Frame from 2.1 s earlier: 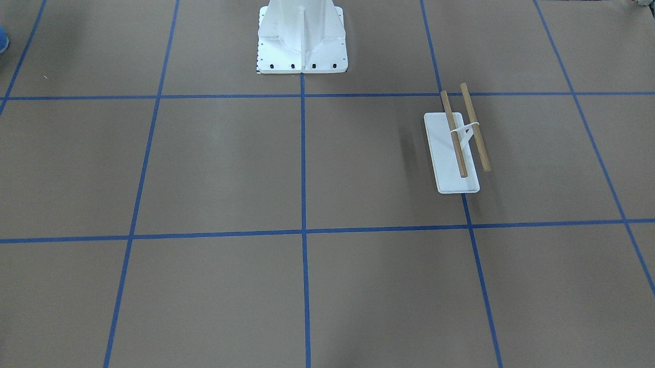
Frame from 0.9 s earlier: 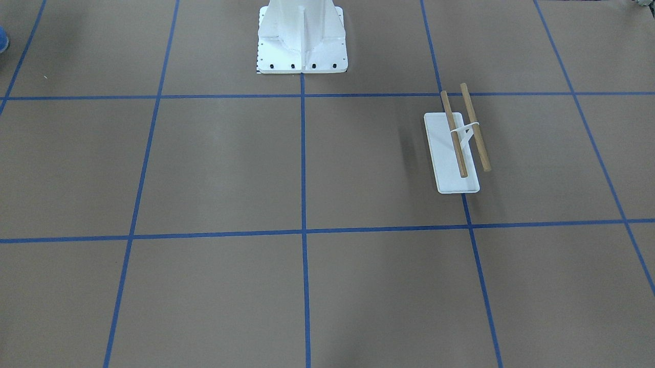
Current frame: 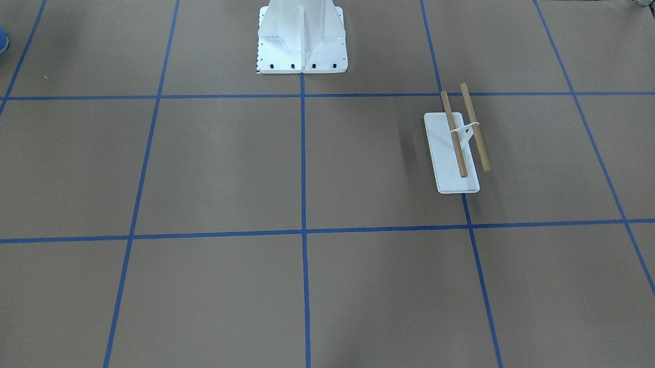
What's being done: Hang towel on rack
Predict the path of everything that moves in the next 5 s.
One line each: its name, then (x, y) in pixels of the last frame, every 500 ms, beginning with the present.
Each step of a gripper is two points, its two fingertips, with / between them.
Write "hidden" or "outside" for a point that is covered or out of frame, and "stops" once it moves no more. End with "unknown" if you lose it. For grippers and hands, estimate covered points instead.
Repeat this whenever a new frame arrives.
blue and grey towel: (1, 41) hidden hidden hidden hidden (38, 157) (117, 155) (196, 153) (255, 149) (275, 143) (294, 136)
robot's left gripper: outside outside outside outside outside outside outside (576, 171)/(536, 153) (459, 156)/(433, 151) (391, 146)/(367, 145) (361, 142)/(341, 141)
robot's right gripper: outside outside outside outside outside outside (118, 172)/(117, 172) (224, 138)/(224, 139) (249, 133)/(248, 133) (279, 127)/(278, 127) (307, 114)/(306, 114)

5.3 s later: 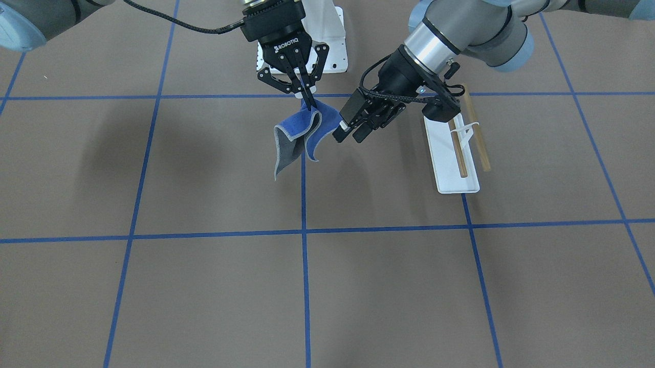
blue and grey towel: (304, 133) (305, 133) (308, 131) (310, 128) (311, 125) (312, 123) (315, 120) (317, 118) stops
robot's left gripper: (354, 140)/(337, 139) (349, 136)/(329, 134) (344, 133)/(324, 132) (340, 133)/(322, 132) (337, 133)/(321, 132) (334, 132)/(321, 131) (347, 137)/(327, 136) (353, 138)/(332, 135) (344, 123)/(324, 118) (338, 121)/(321, 117) (336, 111)/(319, 105)
robot's right gripper: (314, 109)/(313, 109) (320, 105)/(320, 105) (325, 101)/(325, 101) (330, 97)/(329, 97) (332, 95)/(332, 95) (332, 94)/(331, 94) (330, 92)/(330, 93) (332, 90)/(331, 90) stops

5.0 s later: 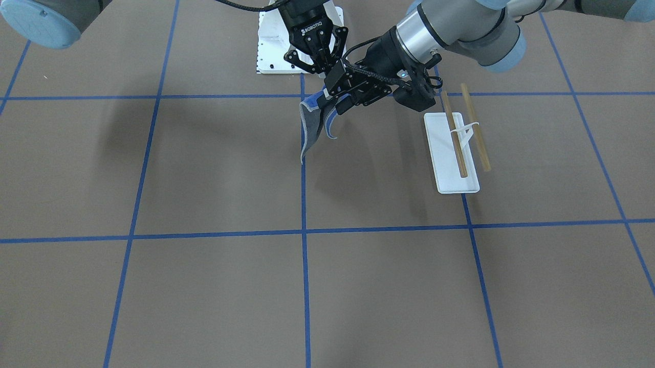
blue and grey towel: (319, 118) (320, 118) (320, 118) (325, 128) (332, 142) (356, 148) (387, 153) (421, 154) (458, 152) (486, 150) (478, 150)
robot's left gripper: (336, 112)/(319, 106) (333, 106)/(317, 100) (326, 105)/(326, 105) (327, 106)/(327, 106) (335, 112)/(335, 112) (363, 127)/(363, 127) (395, 134)/(395, 134) (465, 135)/(465, 135) (530, 146)/(530, 146) (561, 157)/(554, 154) (589, 161)/(557, 150)
robot's right gripper: (335, 89)/(334, 89) (336, 89)/(335, 89) (336, 88)/(335, 89) (340, 84)/(334, 88) (340, 79)/(308, 96) (263, 125)/(220, 142) (150, 179)/(100, 190) (34, 185)/outside outside outside outside

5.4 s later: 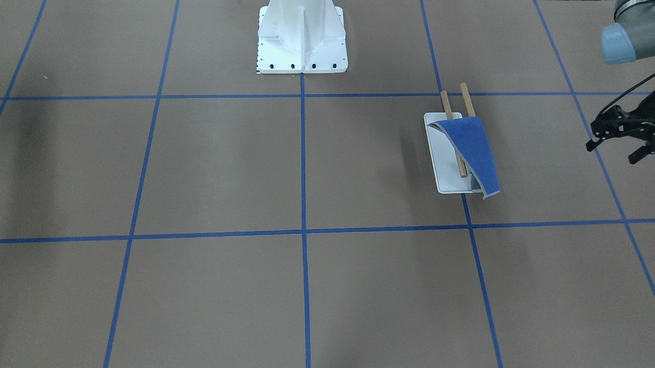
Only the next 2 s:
robot's left gripper: (629, 162)/(589, 150) outside outside outside outside

